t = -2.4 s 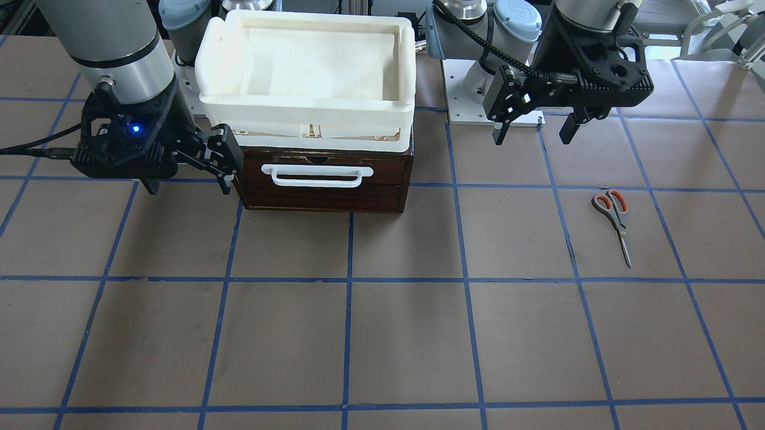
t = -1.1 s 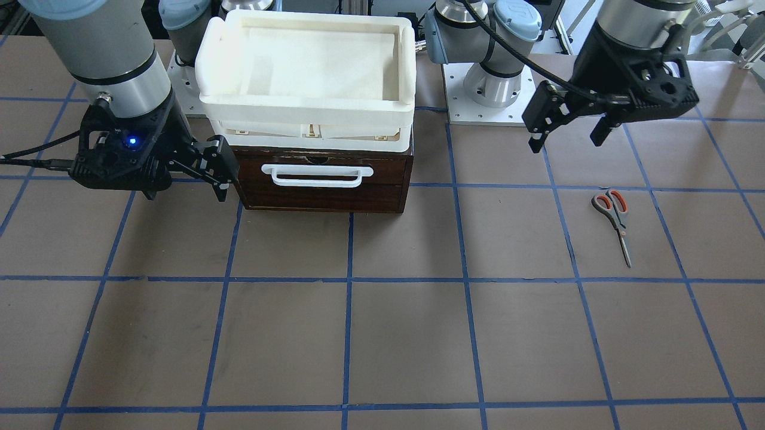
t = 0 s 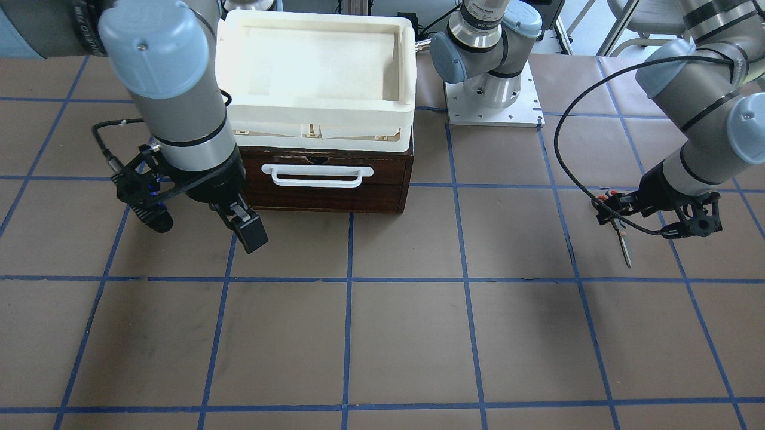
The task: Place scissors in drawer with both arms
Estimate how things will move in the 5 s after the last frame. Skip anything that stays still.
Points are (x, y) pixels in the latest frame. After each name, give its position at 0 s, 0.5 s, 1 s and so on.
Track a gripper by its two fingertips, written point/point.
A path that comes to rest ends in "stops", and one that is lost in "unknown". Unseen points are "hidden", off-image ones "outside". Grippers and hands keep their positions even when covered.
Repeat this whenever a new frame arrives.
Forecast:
orange-handled scissors: (613, 220) (613, 220) (613, 220) (613, 220) (613, 220) (612, 220) (618, 220) (632, 221) (630, 214) (607, 201) (543, 189)
robot's left gripper: (640, 213)/(600, 221) (645, 227)/(612, 231) (636, 232)/(605, 234) (634, 228)/(602, 229) (627, 231)/(603, 230) (620, 232)/(606, 231) (621, 233)/(611, 233) (639, 233)/(628, 232) (648, 229)/(635, 226) (617, 218)/(603, 217) (553, 201)/(538, 202)
robot's right gripper: (252, 248)/(220, 209) (288, 245)/(271, 199) (307, 236)/(297, 190) (314, 228)/(307, 181) (322, 226)/(317, 180) (324, 223)/(319, 178) (322, 220)/(318, 175) (323, 222)/(319, 177) stops

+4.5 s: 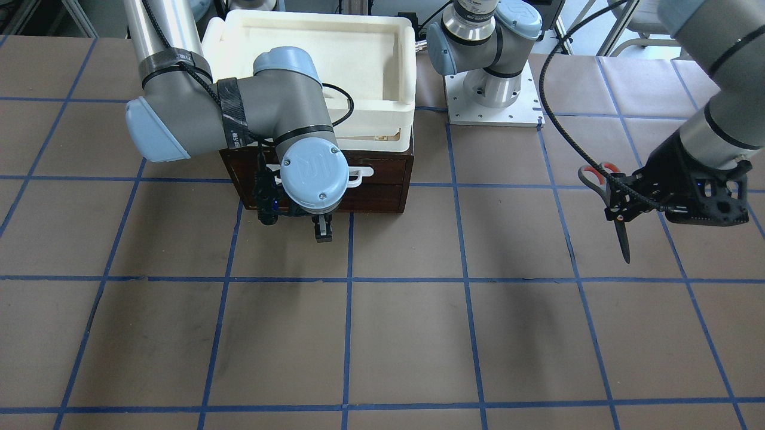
orange-handled scissors: (611, 202) (544, 190) (522, 169) (504, 151) stops
wooden drawer with white handle: (319, 159) (319, 159) (319, 161) (319, 164) (318, 169) (318, 175) (317, 182) (317, 188) (317, 193) (316, 198) (314, 203)
robot's left gripper: (620, 218)/(606, 217) (555, 202)/(540, 204) (523, 171)/(507, 172) (523, 163)/(507, 165) stops
robot's right gripper: (323, 224)/(319, 180) (323, 226)/(319, 182) (323, 226)/(318, 183) (327, 239)/(320, 196) (329, 248)/(319, 205) (332, 260)/(319, 217) (333, 270)/(319, 226) (334, 280)/(319, 236) (334, 290)/(320, 245) (331, 297)/(317, 251) (324, 307)/(309, 260)

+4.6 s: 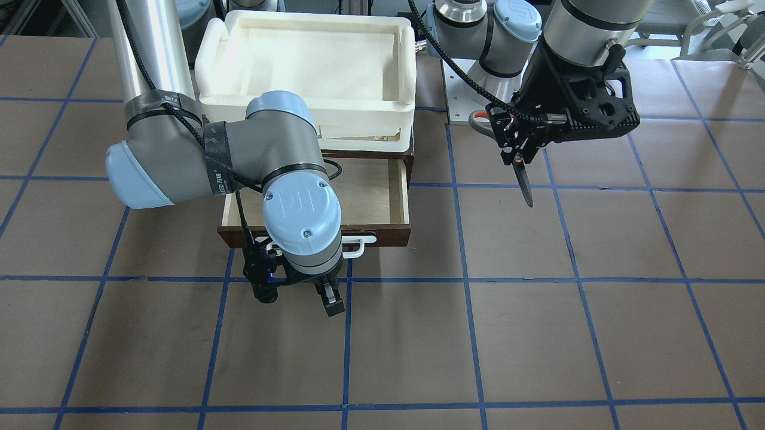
orange-handled scissors: (503, 148) (509, 150) (515, 152) (521, 156) (527, 163) (486, 175) (434, 188) (382, 201) (355, 202) (338, 199) (324, 198)
robot's left gripper: (522, 161)/(506, 162) (522, 162)/(506, 163) (522, 163)/(506, 163) (521, 173)/(504, 168) (520, 178)/(508, 167) (511, 176)/(505, 162) (448, 185)/(447, 171) (371, 207)/(373, 194) (318, 204)/(321, 191) (306, 199)/(308, 186) (304, 200)/(307, 188)
robot's right gripper: (331, 299)/(316, 254) (323, 308)/(307, 261) (322, 311)/(306, 264) (324, 313)/(306, 267) (322, 305)/(303, 258) (300, 287)/(268, 244) (242, 266)/(186, 244) (206, 260)/(145, 249) (207, 242)/(143, 238) (204, 240)/(138, 242) (193, 243)/(127, 243)

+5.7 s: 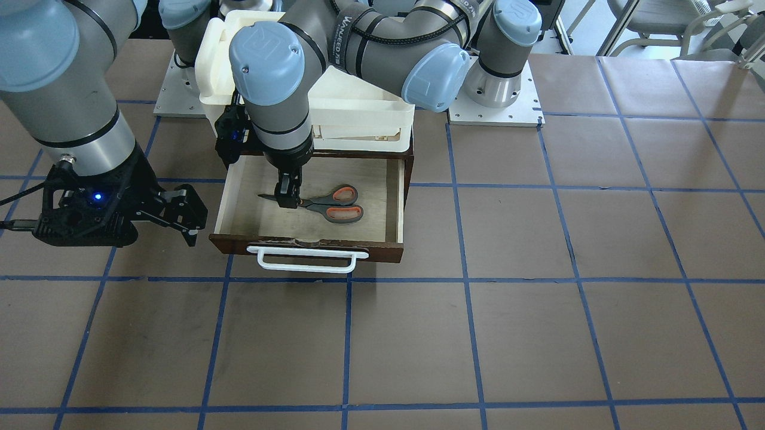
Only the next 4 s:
robot's left gripper: (295, 201)/(300, 165) (320, 205)/(318, 165) (381, 192)/(346, 152) (469, 167)/(408, 144) (524, 134)/(462, 122) (557, 111)/(496, 108) (592, 114)/(530, 115) (587, 112)/(525, 113) (586, 111)/(524, 112)
robot's right gripper: (191, 242)/(126, 242) (194, 241)/(129, 242) (218, 235)/(155, 239) (217, 230)/(154, 233) (213, 226)/(149, 228) (216, 225)/(152, 227) (214, 214)/(149, 216) (211, 182)/(145, 184) (213, 181)/(147, 183)

